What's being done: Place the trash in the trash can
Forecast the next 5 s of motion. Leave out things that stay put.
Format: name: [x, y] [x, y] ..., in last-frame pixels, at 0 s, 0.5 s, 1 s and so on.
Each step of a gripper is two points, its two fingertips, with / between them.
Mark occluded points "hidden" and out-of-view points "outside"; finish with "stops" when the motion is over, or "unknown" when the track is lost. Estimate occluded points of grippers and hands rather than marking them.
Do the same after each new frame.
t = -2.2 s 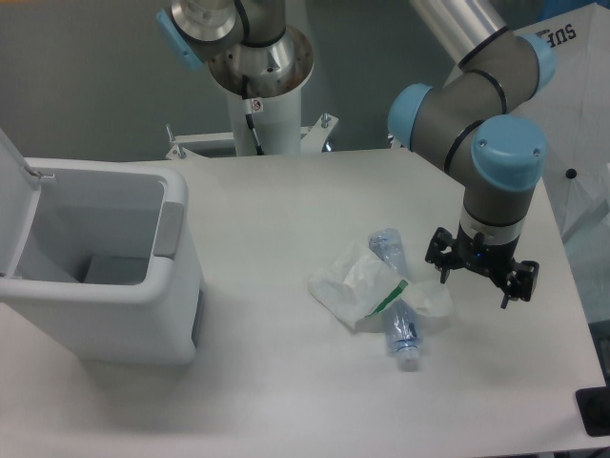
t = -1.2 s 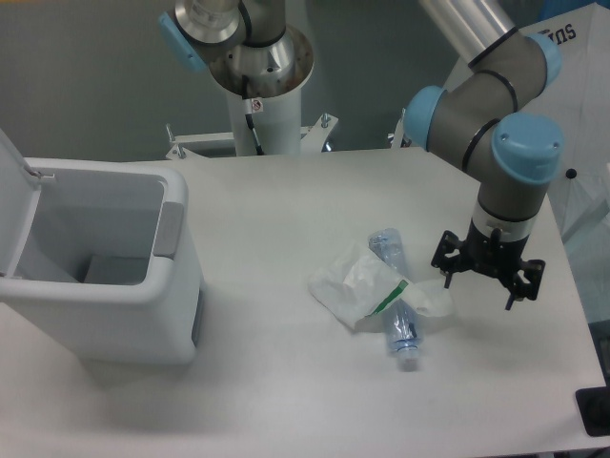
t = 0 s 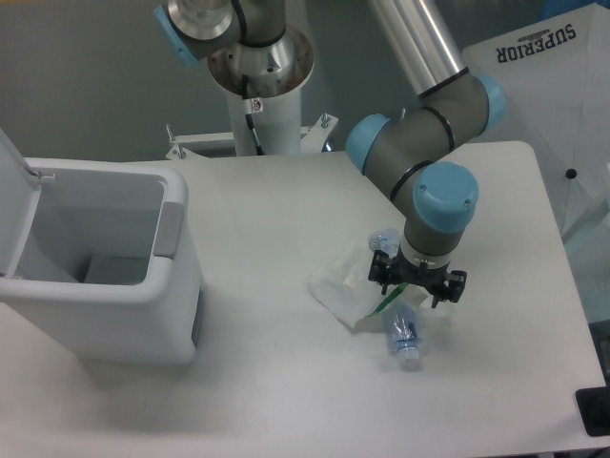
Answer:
white plastic wrapper with green stripe: [375, 289] [370, 284] [364, 291] [345, 286] [322, 276] [260, 230] [174, 202] [131, 206] [105, 261] [84, 255] [84, 255]
gripper: [434, 303]/[385, 290] [407, 298]/[386, 292] [390, 295]/[389, 295] [375, 288]/[374, 287] [339, 264]/[337, 264] [279, 204]/[278, 203] [195, 172]/[191, 170] [125, 181]/[120, 178] [179, 205]/[120, 160] [240, 223]/[178, 187] [388, 266]/[325, 246]

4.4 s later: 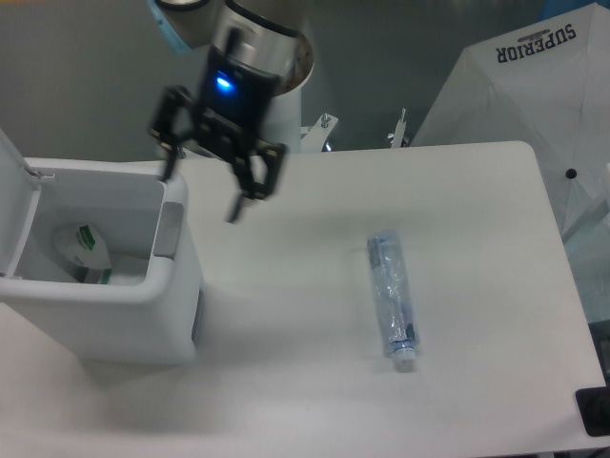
gripper: [216, 217]/[155, 177] [377, 258]/[313, 237] [438, 301]/[379, 294] [445, 320]/[388, 316] [443, 324]/[388, 321] [441, 346]/[386, 346] [436, 356]/[382, 357] [421, 356]/[382, 356] [413, 356]/[385, 357] [400, 355]/[395, 355] [382, 355]/[381, 355]

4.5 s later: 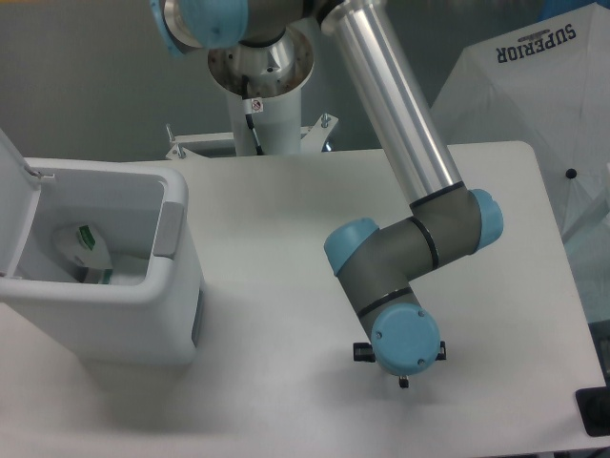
clear plastic bottle: hidden hidden [346, 345] [316, 329] [258, 294] [176, 227] [103, 185] [69, 191] [80, 223] [91, 232] [129, 277]
gripper: [400, 355]/[395, 355] [382, 355]/[381, 355] [363, 384]/[361, 384] [339, 378]/[337, 377] [258, 302]/[255, 300] [169, 218]/[166, 215] [65, 144]/[61, 141] [32, 170]/[29, 167] [49, 215]/[44, 209] [60, 230]/[46, 213] [113, 247]/[61, 187]

